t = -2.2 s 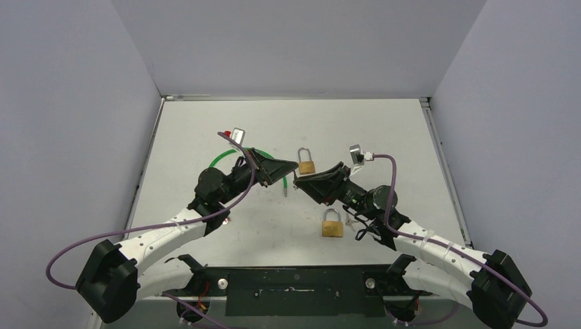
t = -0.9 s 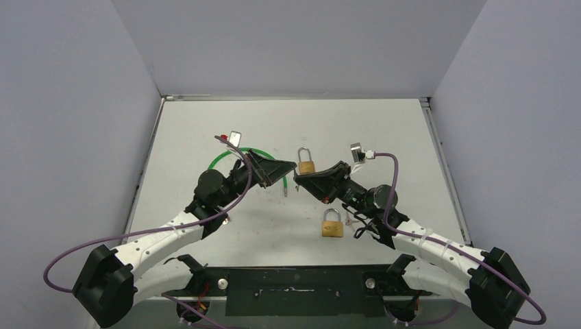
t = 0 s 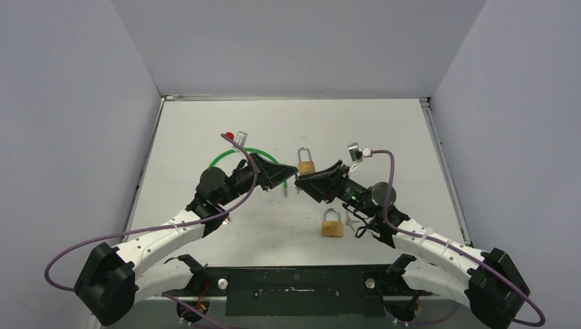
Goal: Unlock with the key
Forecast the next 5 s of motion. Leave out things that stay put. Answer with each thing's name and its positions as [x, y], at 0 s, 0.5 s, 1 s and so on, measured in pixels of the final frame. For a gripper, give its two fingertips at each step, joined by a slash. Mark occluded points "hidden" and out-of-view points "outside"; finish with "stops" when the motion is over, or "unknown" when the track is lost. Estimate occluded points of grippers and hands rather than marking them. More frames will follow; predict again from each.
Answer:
long-shackle brass padlock: [306, 163] [306, 163] [306, 163] [306, 163] hidden hidden hidden hidden [300, 177] [302, 178] [304, 178]
small silver key bunch: [298, 185] [298, 185] [296, 185] [307, 183] [329, 189] [341, 198] [344, 201] [344, 201] [333, 202] [316, 208] [309, 207]
robot's left gripper: [297, 168]/[297, 168] [297, 168]/[297, 168] [296, 167]/[296, 167] [284, 163]/[291, 164] [269, 174]/[293, 172] [296, 165]/[320, 165] [296, 169]/[315, 169] [299, 165]/[311, 165] [293, 178]/[306, 178] [299, 180]/[311, 176] [302, 181]/[313, 175]
robot's right gripper: [297, 180]/[298, 177] [297, 178]/[298, 177] [296, 178]/[297, 178] [303, 175]/[303, 175] [334, 185]/[334, 185] [345, 195]/[345, 195] [346, 197]/[346, 197] [347, 197]/[347, 197] [334, 196]/[334, 196] [315, 207]/[315, 207] [310, 203]/[310, 203]

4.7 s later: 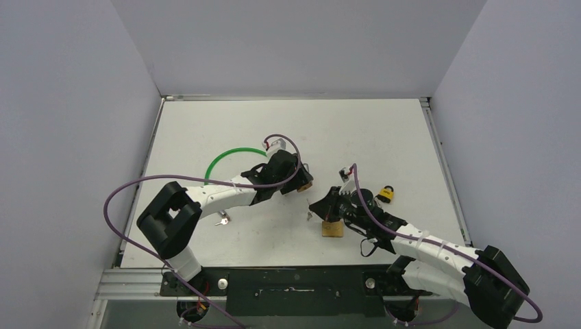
long-shackle brass padlock: [303, 179] [305, 177] [306, 177] [307, 175] [303, 171] [297, 169] [295, 169] [297, 169] [298, 167] [300, 164] [304, 163]
small silver key bunch: [310, 211] [309, 205] [309, 200] [310, 197] [307, 193] [302, 188] [303, 186] [305, 186] [305, 184] [306, 182] [303, 186]
robot's left gripper: [300, 183]/[311, 178] [302, 181]/[313, 176] [303, 181]/[313, 176] [303, 181]/[313, 175] [301, 177]/[311, 171] [296, 177]/[304, 169] [294, 176]/[301, 167] [298, 178]/[306, 170] [298, 176]/[305, 167] [301, 173]/[307, 165] [300, 168]/[309, 172]
robot's right gripper: [311, 206]/[311, 206] [310, 201]/[310, 201] [309, 197]/[309, 197] [311, 193]/[311, 193] [308, 187]/[308, 187] [304, 183]/[304, 183] [302, 181]/[302, 181] [306, 180]/[306, 180] [305, 178]/[305, 178] [307, 176]/[307, 178] [326, 158]/[338, 157]

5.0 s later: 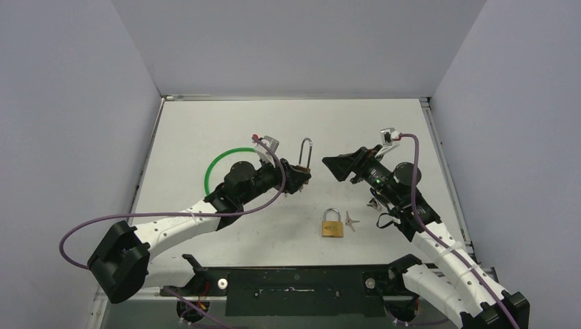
long-shackle brass padlock: [304, 163] [311, 179] [316, 187] [320, 192] [317, 191] [312, 178] [304, 161] stops
small silver key bunch: [302, 186] [302, 201] [305, 208] [310, 212] [309, 215] [302, 199] [290, 175] stops
robot's left gripper: [300, 168]/[310, 174] [309, 180]/[314, 192] [313, 191]/[317, 203] [306, 174]/[318, 194] [288, 169]/[307, 181] [283, 173]/[302, 182] [279, 180]/[298, 187] [267, 178]/[289, 183] [257, 177]/[280, 183] [264, 182]/[285, 187] [266, 185]/[286, 190]
robot's right gripper: [325, 158]/[338, 156] [320, 165]/[330, 160] [318, 166]/[318, 166] [318, 168]/[318, 168] [315, 169]/[316, 169] [311, 153]/[311, 153] [303, 137]/[306, 138] [316, 128]/[330, 134] [341, 176]/[352, 178] [347, 212]/[356, 213] [346, 218]/[351, 219]

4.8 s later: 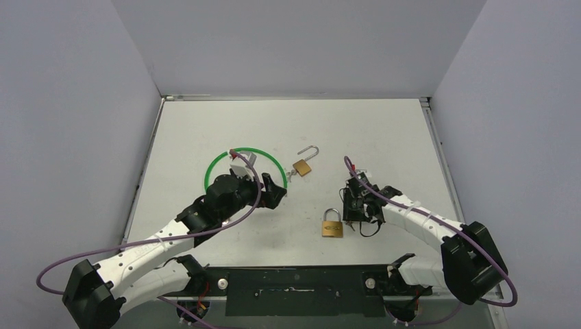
silver keys on a ring: [350, 221] [350, 221] [350, 221] [341, 209] [325, 198] [305, 194] [299, 196] [297, 197] [298, 197] [299, 191] [299, 191]
robot's left gripper: [265, 184]/[285, 189] [266, 185]/[286, 190] [266, 185]/[286, 190] [271, 188]/[290, 189] [280, 201]/[291, 188] [292, 184]/[302, 179] [301, 183]/[305, 183] [303, 180]/[303, 180] [303, 179]/[303, 179] [303, 174]/[303, 174] [304, 172]/[304, 172]
robot's right gripper: [345, 218]/[352, 218] [345, 217]/[351, 218] [346, 213]/[346, 213] [346, 200]/[346, 200] [328, 193]/[328, 193] [307, 189]/[307, 189] [303, 192]/[303, 192] [302, 192]/[302, 192] [301, 193]/[304, 192] [301, 185]/[301, 185] [301, 189]/[301, 188]

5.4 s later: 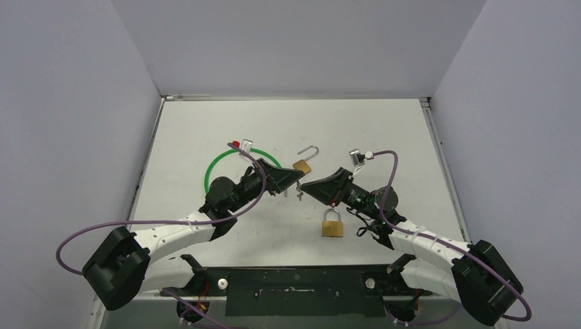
wide brass padlock: [332, 224] [332, 224] [332, 224] [332, 224] hidden hidden hidden hidden hidden hidden [285, 198]
silver keys on a ring: [299, 191] [299, 190] [321, 187] [349, 194] [370, 203] [371, 203] [370, 203] [369, 203] [346, 203] [316, 211] [295, 219]
robot's left gripper: [304, 172]/[304, 172] [304, 172]/[304, 172] [283, 167]/[299, 166] [300, 203]/[325, 206] [321, 222]/[346, 228] [320, 222]/[340, 227] [294, 216]/[311, 218] [290, 216]/[309, 217] [284, 217]/[301, 217] [279, 195]/[296, 190] [278, 198]/[294, 193]
robot's right gripper: [302, 186]/[302, 186] [300, 187]/[300, 187] [315, 184]/[315, 184] [361, 191]/[361, 191] [373, 198]/[373, 198] [374, 200]/[374, 200] [372, 201]/[372, 201] [370, 201]/[370, 201] [350, 199]/[350, 199] [310, 219]/[310, 219] [294, 215]/[294, 215]

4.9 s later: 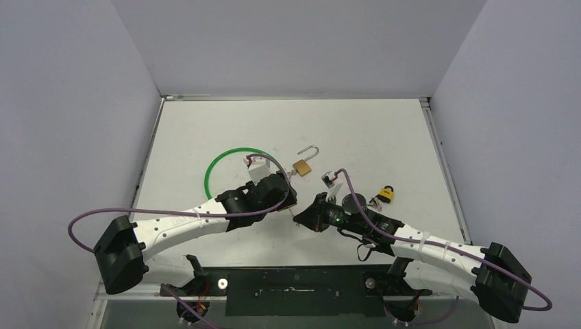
wide brass padlock: [285, 198] [285, 198] [285, 198] [286, 197] [287, 195] [286, 194] [285, 188] [295, 176] [294, 175] [284, 177] [283, 178]
silver keys on a ring: [295, 219] [294, 218] [292, 218] [293, 217] [296, 213] [294, 210] [293, 205] [301, 195] [299, 195] [287, 197] [285, 198]
robot's left gripper: [278, 198]/[294, 192] [278, 199]/[294, 193] [278, 198]/[294, 192] [280, 197]/[295, 192] [281, 196]/[296, 190] [282, 198]/[295, 190] [283, 193]/[295, 184] [293, 179]/[301, 173] [291, 176]/[298, 171] [277, 180]/[288, 173] [276, 181]/[287, 174]
robot's right gripper: [295, 217]/[295, 217] [294, 215]/[294, 215] [293, 217]/[293, 217] [294, 215]/[294, 215] [296, 211]/[296, 211] [293, 206]/[293, 206] [292, 200]/[292, 200] [301, 191]/[301, 191] [303, 183]/[304, 186] [297, 186]/[306, 184] [289, 196]/[292, 195]

